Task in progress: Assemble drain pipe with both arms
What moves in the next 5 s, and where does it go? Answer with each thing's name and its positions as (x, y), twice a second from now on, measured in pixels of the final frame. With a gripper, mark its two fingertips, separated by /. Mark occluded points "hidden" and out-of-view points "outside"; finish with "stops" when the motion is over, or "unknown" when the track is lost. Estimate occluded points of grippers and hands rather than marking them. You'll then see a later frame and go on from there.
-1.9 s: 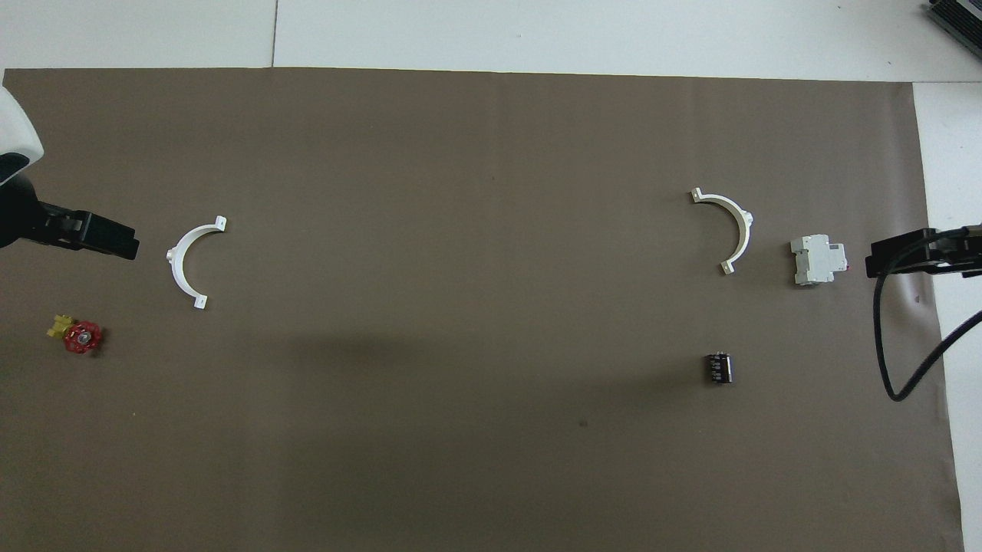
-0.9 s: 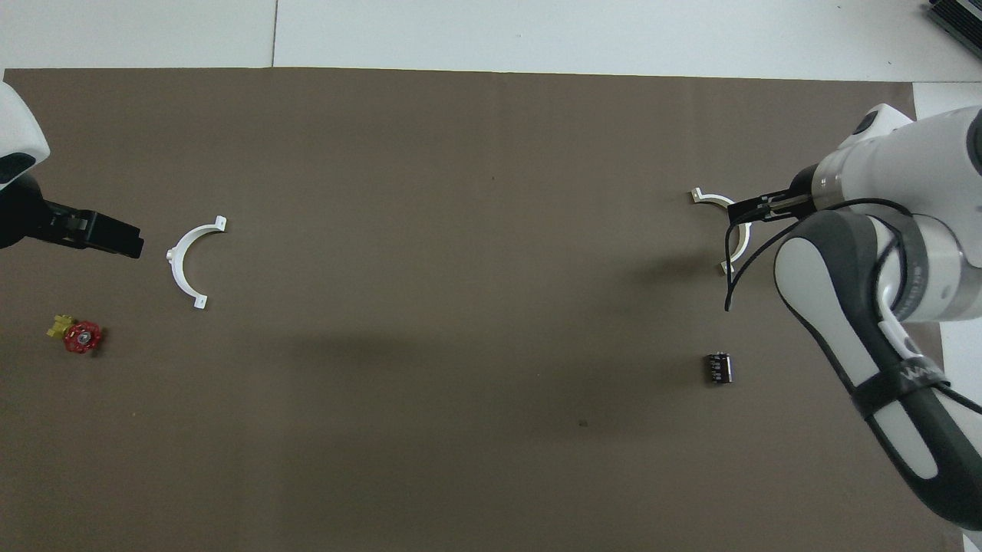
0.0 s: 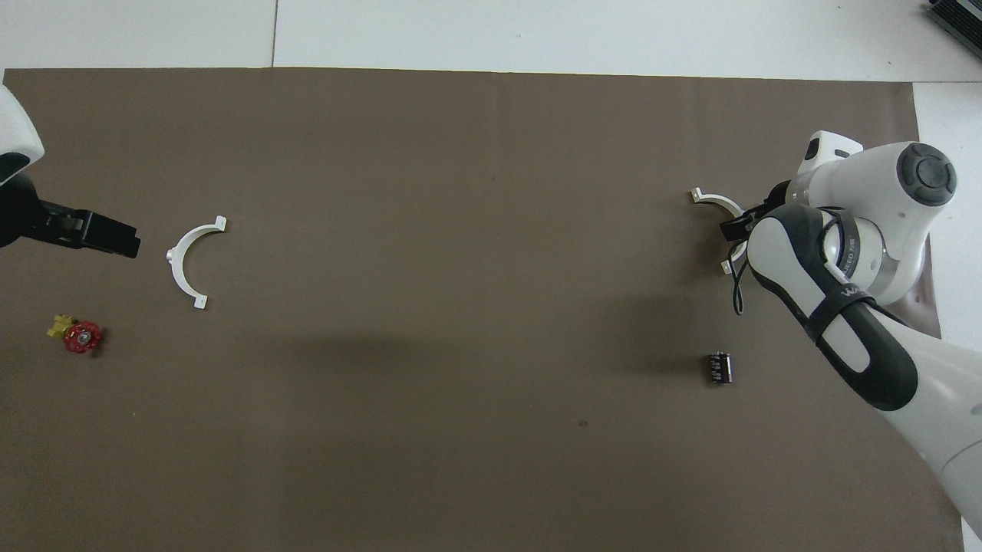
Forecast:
white half-ring pipe clamp: (726, 230) (723, 224) (678, 219) (551, 260) (503, 286) (497, 295) stops
robot's left gripper: (124, 244)/(43, 231) (126, 244)/(44, 230) (133, 216)/(50, 201) (132, 221)/(50, 206) (131, 222)/(47, 207) (131, 226)/(48, 211) stops
robot's right gripper: (767, 203)/(726, 226) (747, 207)/(737, 213) (705, 204)/(694, 208) (564, 255)/(552, 256) (513, 287)/(502, 288) (518, 285)/(506, 287) (538, 273)/(495, 282) (639, 243)/(574, 244) (810, 244)/(735, 238) (952, 265)/(865, 260) (954, 269)/(866, 265)

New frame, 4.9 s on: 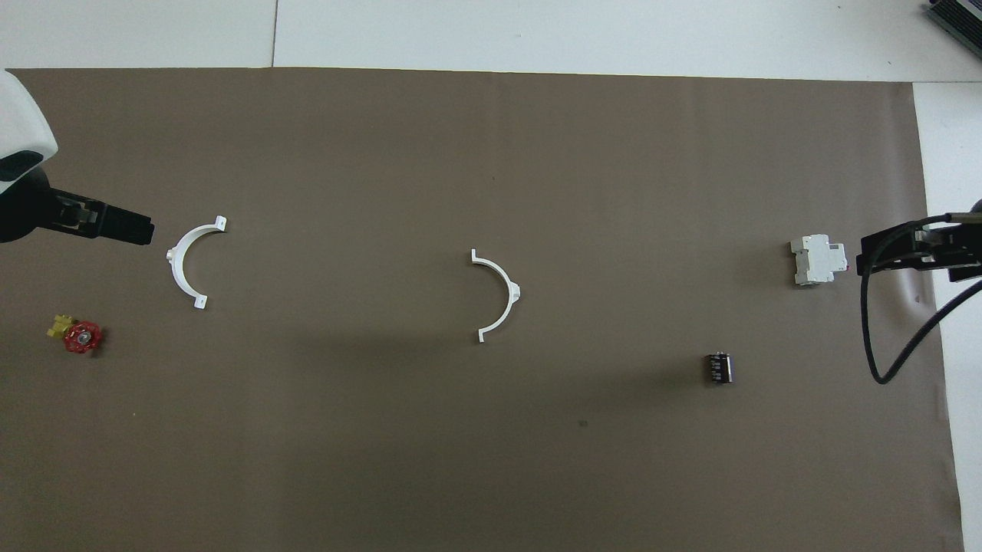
robot's left gripper: (138, 229)/(55, 213) (137, 226)/(54, 209) (129, 225)/(44, 216) (101, 224)/(15, 224) (148, 231)/(73, 241) (179, 215)/(110, 226) (124, 214)/(59, 230) (203, 239)/(149, 258) (182, 245)/(129, 267) (194, 248)/(142, 269) (194, 249)/(143, 269)
robot's right gripper: (953, 270)/(865, 265) (980, 269)/(892, 262) stops

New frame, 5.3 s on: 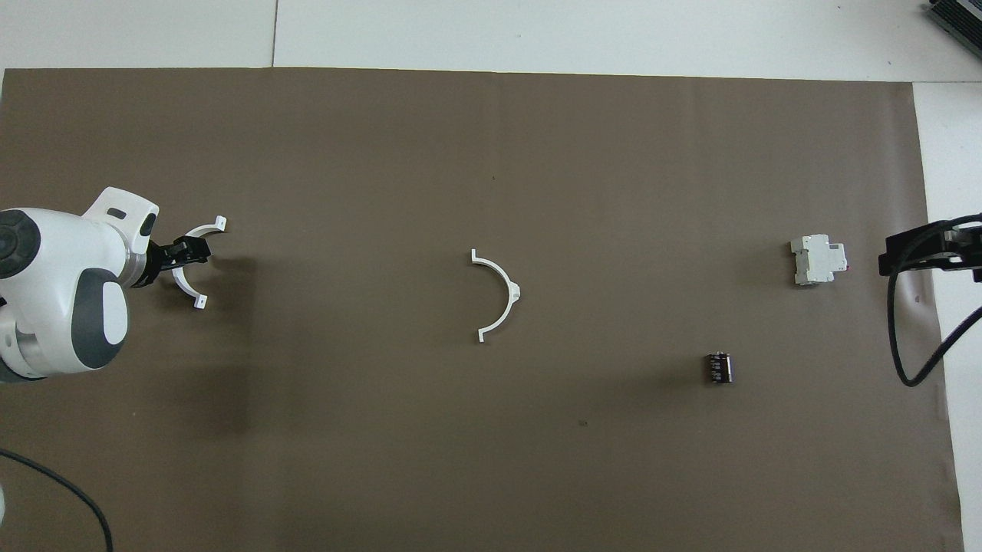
white half-ring pipe clamp: (195, 262) (198, 260) (239, 247) (325, 240) (391, 255) (426, 282) (440, 290) stops
robot's left gripper: (195, 252)/(145, 272) (189, 260)/(174, 266) (211, 259)/(207, 261) (315, 243)/(311, 246) (393, 269)/(389, 272) (416, 294)/(412, 296) (431, 302)/(427, 304) (434, 305)/(430, 308) (439, 307)/(435, 309) (439, 301)/(435, 304) (432, 301)/(429, 303)

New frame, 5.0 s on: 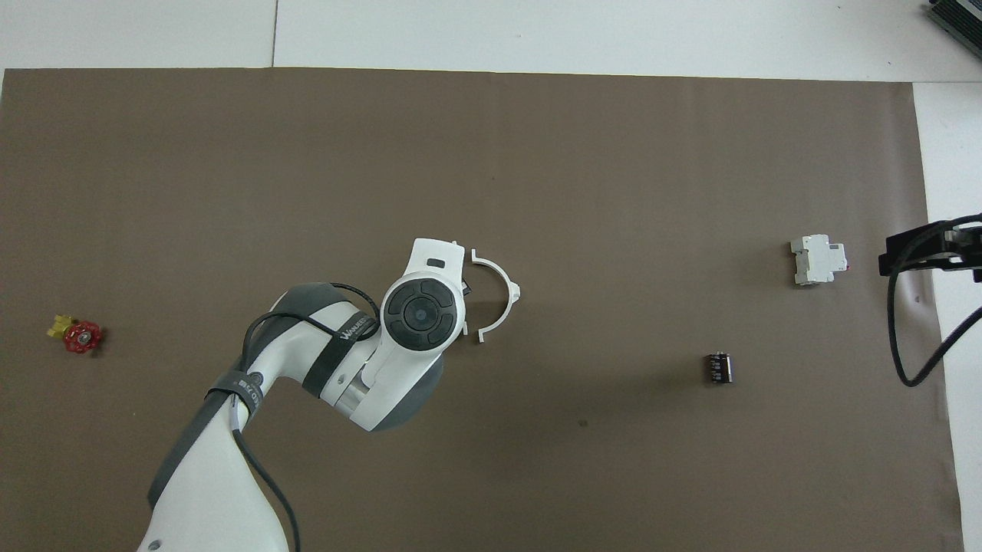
robot's left gripper: (432, 300)/(428, 303) (437, 302)/(433, 305) (440, 304)/(437, 307) (444, 305)/(441, 308) (446, 306)/(442, 308) (453, 301)/(434, 314) (465, 293)/(421, 322) (462, 292)/(417, 321) (418, 263)/(365, 289) (273, 245)/(202, 261) (134, 254)/(55, 254)

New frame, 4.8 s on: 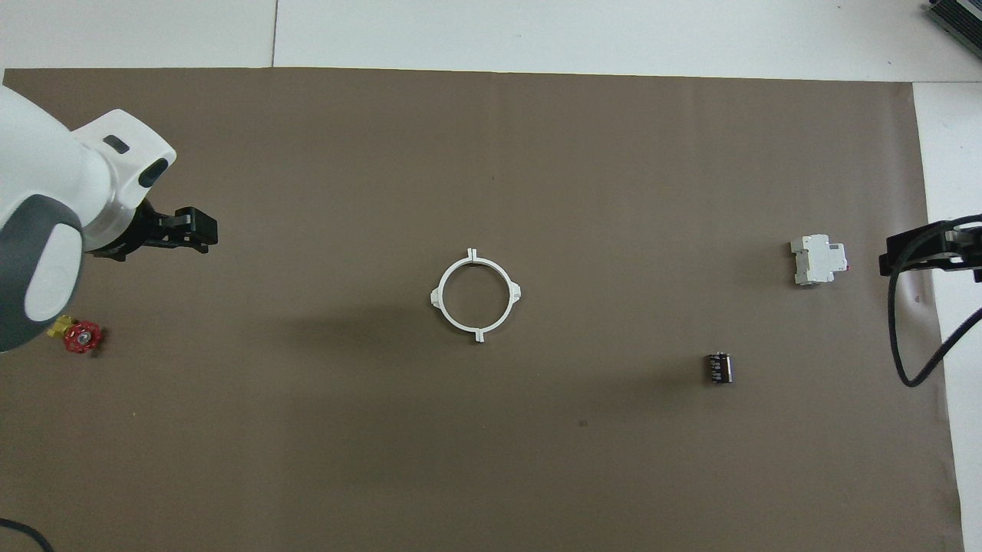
robot's left gripper: (193, 242)/(115, 250) (114, 256)/(38, 257) (127, 266)/(55, 259) (121, 246)/(44, 242) (145, 244)/(68, 243) (135, 244)/(57, 241) (132, 245)/(54, 240) (133, 245)/(55, 240) (149, 246)/(72, 239) stops

